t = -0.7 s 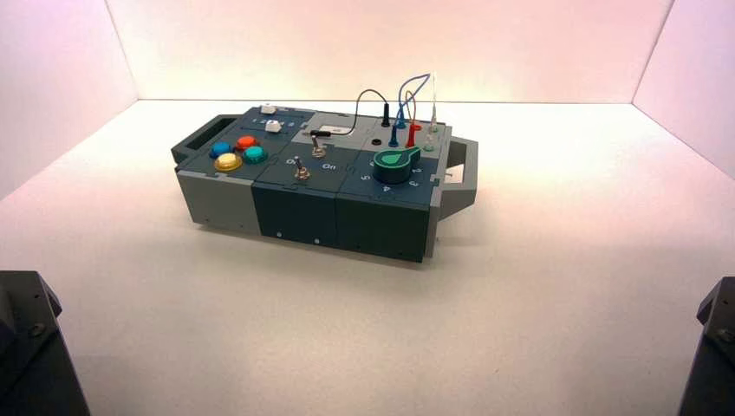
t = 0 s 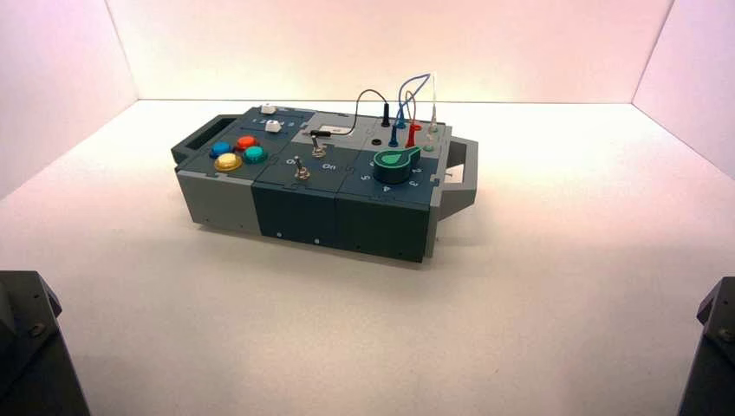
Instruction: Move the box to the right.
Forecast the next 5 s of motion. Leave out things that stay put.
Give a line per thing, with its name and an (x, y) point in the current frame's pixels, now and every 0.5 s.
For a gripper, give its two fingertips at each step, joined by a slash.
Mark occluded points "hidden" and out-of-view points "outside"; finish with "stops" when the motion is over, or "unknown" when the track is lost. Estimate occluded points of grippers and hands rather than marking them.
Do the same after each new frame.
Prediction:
control box with buttons and handles: (325, 180) (325, 180) (325, 180) (325, 180) (325, 180) (329, 181) (333, 182) (374, 189) (387, 191) stops
robot's left gripper: outside (151, 1)/(174, 2) (149, 46)/(182, 53) (155, 77)/(180, 81) (160, 120)/(163, 120) (180, 133)/(180, 133) (189, 138)/(189, 138) (220, 152)/(220, 152) (230, 155)/(230, 155) stops
robot's right gripper: outside outside outside (513, 35)/(569, 49) (524, 11)/(572, 25) (528, 4)/(570, 17) (527, 2)/(569, 15) (527, 2)/(570, 15) (531, 41)/(554, 46) (549, 97)/(549, 97) (541, 146)/(541, 146)

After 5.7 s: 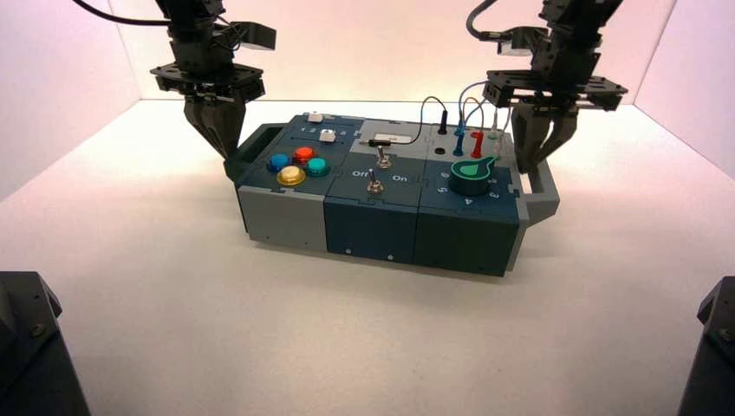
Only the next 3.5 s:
control box with buttons and handles: (392, 192) (415, 192) (438, 192) (462, 191) (491, 190) (503, 190) (511, 188) (509, 188)
robot's left gripper: (231, 153)/(231, 153) (244, 157)/(244, 157) (263, 156)/(263, 156) (294, 160)/(294, 160) (326, 155)/(327, 155) (340, 154)/(341, 154) (361, 136)/(361, 136) (362, 111)/(363, 111)
robot's right gripper: (526, 170)/(526, 170) (540, 166)/(540, 166) (556, 163)/(557, 163) (582, 160)/(583, 160) (606, 160)/(606, 160) (621, 159)/(622, 159) (628, 137)/(633, 136) (625, 121)/(631, 120)

